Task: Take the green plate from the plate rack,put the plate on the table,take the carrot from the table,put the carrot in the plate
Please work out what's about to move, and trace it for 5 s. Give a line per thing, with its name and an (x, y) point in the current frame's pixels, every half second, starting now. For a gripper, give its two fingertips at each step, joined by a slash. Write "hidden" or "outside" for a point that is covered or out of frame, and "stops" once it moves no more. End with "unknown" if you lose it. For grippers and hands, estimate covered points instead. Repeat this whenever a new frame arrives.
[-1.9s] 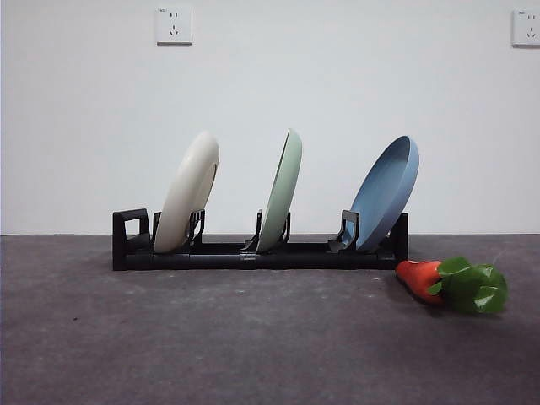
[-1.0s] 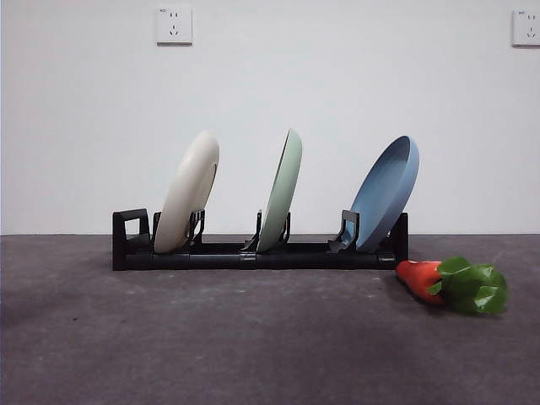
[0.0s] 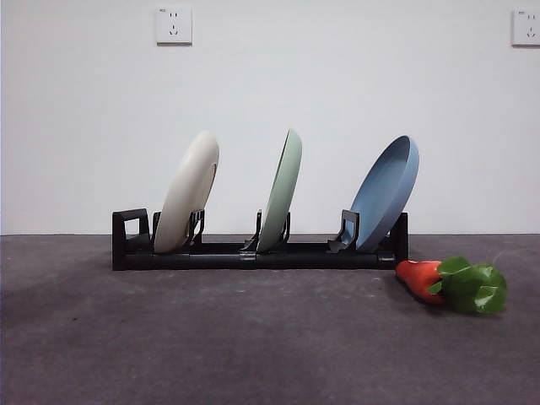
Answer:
green plate: (280, 191) (280, 191) (280, 191) (280, 191) (280, 180) (280, 146) (262, 84) (247, 130) (256, 243) (272, 282) (273, 283)
left gripper: outside outside outside (270, 111)/(323, 90) (281, 151)/(325, 141) (283, 108)/(308, 107) outside (256, 186)/(266, 209) (255, 248)/(261, 277) (258, 291)/(267, 322) (267, 249)/(300, 278)

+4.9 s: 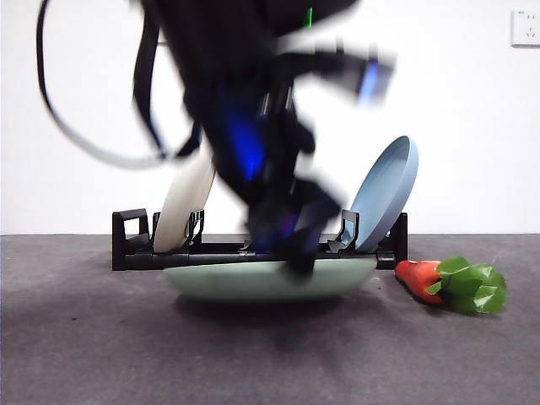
green plate: (271, 281) (280, 292) stops
carrot with green leaves: (453, 285) (453, 285) (455, 285) (444, 282) (342, 243) (297, 266) (297, 283) stops
right gripper: outside (411, 205)/(489, 228) (401, 276)/(473, 273) (409, 288)/(447, 273) (311, 243)/(350, 232) (268, 273)/(307, 258) (272, 197)/(343, 210) (398, 40)/(469, 99) outside outside outside

